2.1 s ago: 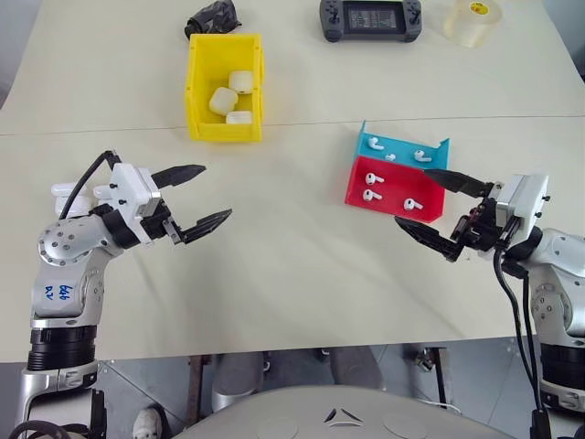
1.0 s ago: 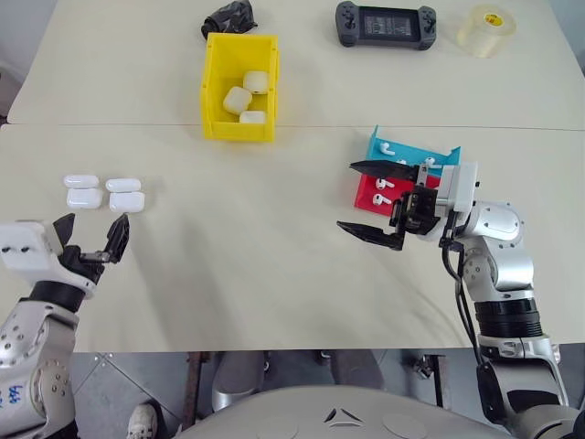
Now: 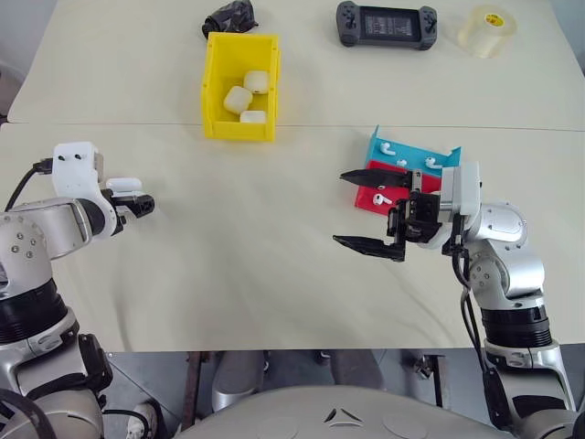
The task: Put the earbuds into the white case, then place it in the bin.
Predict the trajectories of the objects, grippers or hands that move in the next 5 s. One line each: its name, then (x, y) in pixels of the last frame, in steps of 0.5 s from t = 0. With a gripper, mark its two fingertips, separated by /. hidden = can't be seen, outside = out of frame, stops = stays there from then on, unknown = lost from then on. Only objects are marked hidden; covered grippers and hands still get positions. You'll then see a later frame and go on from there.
white earbud charging case: (126, 196) (124, 197) (142, 187) (212, 191) (317, 214) (359, 219) (347, 219) (346, 218) (345, 216) (343, 216) (335, 213)
white earbud: hidden hidden hidden hidden (431, 214) (431, 214) (433, 215) (434, 215) (436, 214) (436, 212) (422, 196)
white earbud: (432, 164) (432, 164) hidden hidden (443, 167) (442, 166) (445, 167) hidden hidden (446, 166) (443, 166)
left gripper: (101, 201)/(152, 203) (104, 202)/(146, 203) (128, 188)/(165, 198) (200, 184)/(233, 207) (309, 196)/(332, 238) (354, 193)/(372, 249) (341, 195)/(361, 248) (340, 194)/(361, 246) (339, 193)/(360, 245) (336, 192)/(357, 245) (328, 191)/(350, 243)
right gripper: (339, 177)/(333, 237) (336, 173)/(328, 233) (353, 166)/(341, 225) (404, 161)/(382, 216) (475, 177)/(444, 223) (494, 194)/(464, 236) (457, 189)/(432, 231) (434, 194)/(424, 222) (429, 200)/(426, 217) (431, 201)/(429, 217) (419, 187)/(415, 202)

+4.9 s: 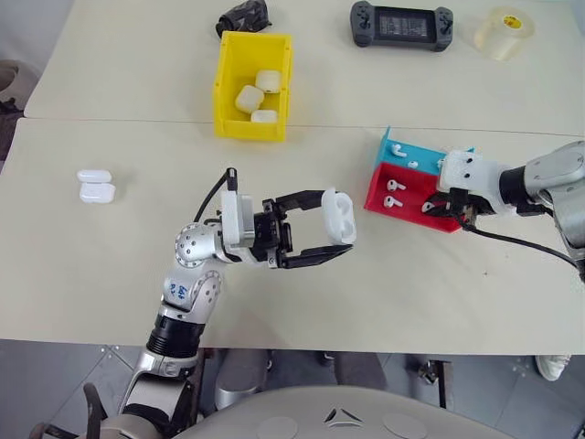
white earbud charging case: (339, 217) (319, 198) (327, 192) (330, 194) (331, 195) (330, 198) (327, 200) (329, 206) (331, 199) (331, 204) (330, 219)
white earbud: (431, 208) (388, 151) (372, 153) (349, 169) (346, 173) (346, 181) (339, 183) (339, 189) (341, 189) (340, 194) (338, 208)
left gripper: (333, 193)/(353, 246) (310, 181)/(336, 230) (317, 177)/(344, 225) (321, 180)/(346, 228) (322, 181)/(346, 230) (321, 184)/(345, 234) (318, 186)/(342, 236) (321, 190)/(343, 241) (322, 185)/(344, 235) (323, 188)/(346, 239) (323, 200)/(346, 252)
right gripper: (427, 199)/(424, 213) (388, 140)/(378, 159) (375, 138)/(363, 158) (350, 153)/(339, 174) (346, 159)/(336, 180) (346, 167)/(337, 188) (339, 170)/(330, 191) (337, 174)/(330, 203) (340, 155)/(331, 224) (378, 140)/(363, 205) (428, 121)/(408, 170)

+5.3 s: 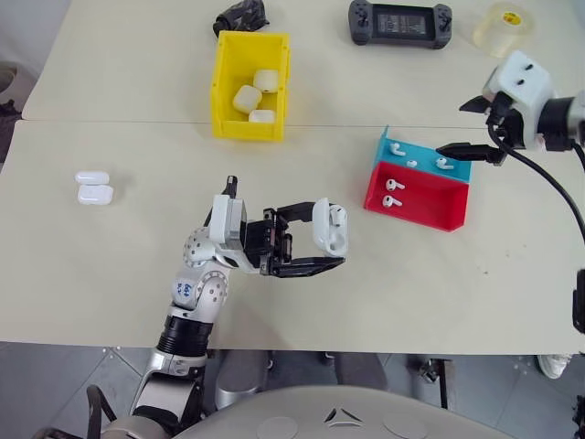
white earbud charging case: (330, 228) (332, 227) (335, 223) (335, 219) (336, 216) (327, 177) (325, 170) (327, 172) (328, 176) (324, 172) (319, 200)
white earbud: (337, 217) (339, 216) (341, 211) (341, 207) (342, 203) (334, 166) (332, 159) (334, 160) (336, 164) (330, 161) hidden
white earbud: (444, 165) (442, 163) (441, 163) (439, 161) (430, 136) (388, 154) (382, 142) (356, 163) (343, 177) (333, 183) hidden
left gripper: (323, 208)/(346, 260) (325, 208)/(349, 259) (327, 203)/(352, 254) (327, 201)/(353, 251) (328, 197)/(354, 248) (317, 163)/(346, 209) (315, 157)/(343, 202) (318, 160)/(345, 205) (320, 164)/(346, 209) (314, 162)/(341, 203) (317, 183)/(328, 224)
right gripper: (459, 109)/(435, 150) (447, 139)/(437, 166) (443, 149)/(439, 171) (439, 152)/(435, 168) (429, 129)/(424, 142) (391, 145)/(382, 162) (391, 131)/(377, 146) (361, 153)/(350, 170) (346, 168)/(336, 186) (333, 170)/(331, 219) (341, 181)/(339, 199)

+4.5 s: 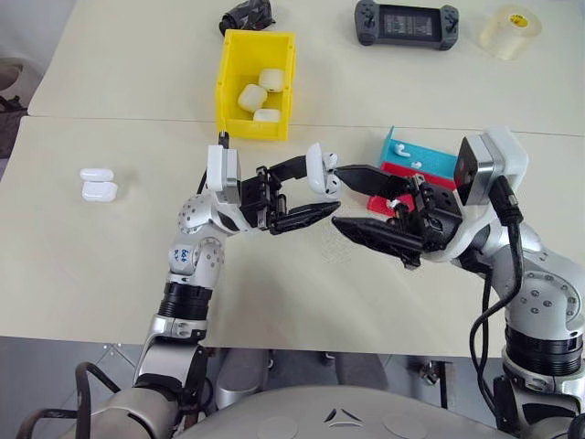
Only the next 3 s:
white earbud charging case: (324, 172) (319, 200) (325, 215) (303, 165) (258, 91) (241, 80) (240, 75)
left gripper: (314, 162)/(341, 203) (317, 183)/(328, 224) (325, 193)/(330, 234) (296, 149)/(315, 184) (252, 100)/(281, 128) (255, 123)/(279, 160) (250, 160)/(267, 204)
right gripper: (333, 170)/(331, 219) (341, 181)/(339, 199) (321, 194)/(320, 200) (353, 187)/(348, 200) (402, 172)/(388, 198) (412, 167)/(386, 201) (419, 166)/(389, 205)

